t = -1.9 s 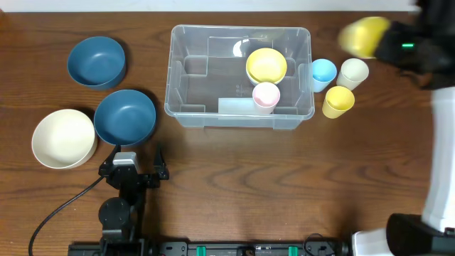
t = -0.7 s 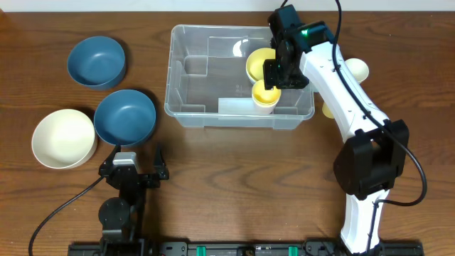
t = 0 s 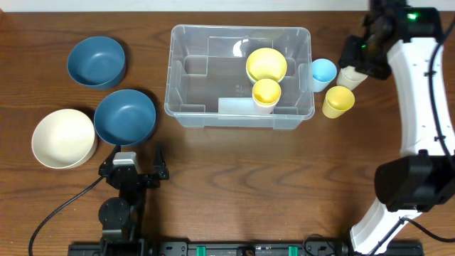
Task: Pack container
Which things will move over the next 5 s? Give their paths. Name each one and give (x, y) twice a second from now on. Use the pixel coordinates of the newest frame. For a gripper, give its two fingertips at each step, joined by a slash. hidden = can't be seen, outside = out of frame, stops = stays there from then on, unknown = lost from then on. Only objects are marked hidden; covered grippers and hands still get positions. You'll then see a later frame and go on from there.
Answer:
cream cup: (353, 74) (353, 74) (355, 79) (354, 75) (332, 50) (305, 67) (277, 85) (266, 92) stops
robot's right gripper: (345, 63)/(368, 70) (359, 61)/(380, 71) (365, 81)/(370, 83) (371, 85)/(371, 85) (329, 52)/(330, 52) (282, 78)/(283, 78) (271, 81)/(293, 81) (328, 68)/(355, 73) (359, 96)/(380, 107) (352, 98)/(368, 107) (352, 108)/(352, 108)

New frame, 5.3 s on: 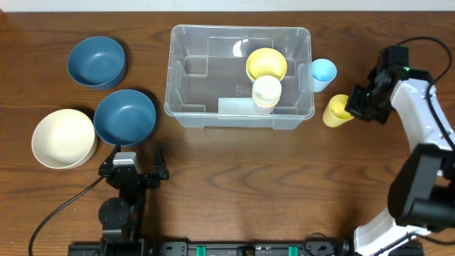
yellow cup: (338, 110) (325, 77) (300, 78) (273, 88) (267, 89) stops
light blue cup: (322, 75) (322, 75) hidden hidden (322, 75) (322, 75) (323, 76) (332, 75) (323, 49) (280, 67) (270, 79)
robot's right gripper: (354, 114)/(354, 114) (354, 70)/(354, 70) (288, 84)/(288, 84) (270, 85)/(294, 83) (295, 47)/(328, 49) (330, 61)/(355, 68) (333, 78)/(335, 79) (351, 82)/(351, 82) (335, 48)/(335, 48) (290, 70)/(290, 70) (275, 74)/(297, 72)

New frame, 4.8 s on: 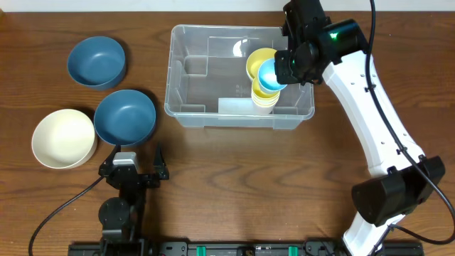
light blue cup: (272, 76) (268, 82) (266, 86) stops
robot's left gripper: (120, 145)/(158, 144) (120, 145)/(158, 144) (120, 145)/(158, 144) (126, 143)/(163, 144) (103, 133)/(146, 129) (105, 99)/(146, 92) (105, 113)/(142, 103) (116, 135)/(150, 121) (130, 158)/(145, 128) (134, 151)/(135, 149) (131, 150)/(131, 149)
robot's right gripper: (285, 74)/(290, 74) (274, 73)/(299, 72) (354, 45)/(390, 62) (385, 48)/(419, 69) stops

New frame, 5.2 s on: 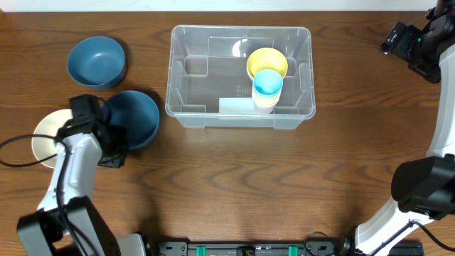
dark blue bowl: (129, 120) (130, 82) (158, 45) (188, 48) (217, 65) (223, 67) (223, 66) (229, 74) (226, 82) stops
robot's left gripper: (123, 149)/(123, 148) (99, 114)/(99, 113) (127, 61)/(127, 60) (182, 58)/(182, 58) (196, 73)/(196, 73) (193, 72)/(194, 72) (193, 70)/(193, 70) (202, 77)/(204, 77) (197, 75)/(211, 73) (186, 50)/(203, 47) (83, 29)/(123, 26)

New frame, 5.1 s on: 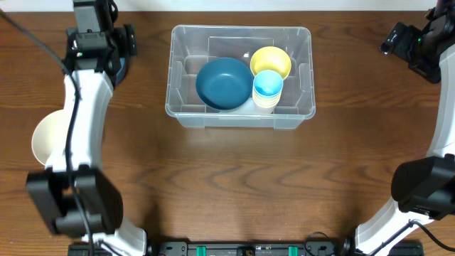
dark blue bowl: (97, 63) (96, 63) (95, 63) (87, 68) (103, 14) (212, 41) (218, 62) (224, 82) stops
robot's left gripper: (83, 35)/(123, 35) (103, 55)/(133, 58) (118, 65)/(123, 66) (117, 63)/(118, 63) (146, 8)/(146, 8) (238, 57)/(239, 57) (239, 75)/(240, 76) (231, 69)/(245, 77) (145, 51)/(163, 53) (86, 105)/(104, 98) (85, 128)/(100, 119)

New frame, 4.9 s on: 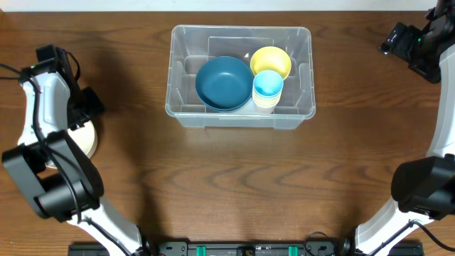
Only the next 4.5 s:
dark blue bowl: (225, 85) (225, 85) (225, 85) (225, 85) (225, 85) (225, 85) (225, 85) (222, 83) (218, 80) (214, 78)
dark blue bowl: (224, 83) (224, 83) (224, 83) (224, 83) (224, 83) (224, 83) (224, 83) (221, 81) (217, 78) (213, 75)
cream bowl: (65, 139) (68, 139) (78, 105) (135, 43) (186, 30) (215, 50) (215, 59) (214, 63) (214, 68) (213, 72)
robot's left gripper: (84, 124)/(99, 116) (96, 128)/(96, 128) (107, 93)/(108, 92) (163, 31)/(164, 31) (229, 53)/(230, 53) (245, 69)/(245, 70) (243, 77)/(244, 78) (237, 80)/(238, 81) (227, 74)/(244, 84) (208, 75)/(220, 80)

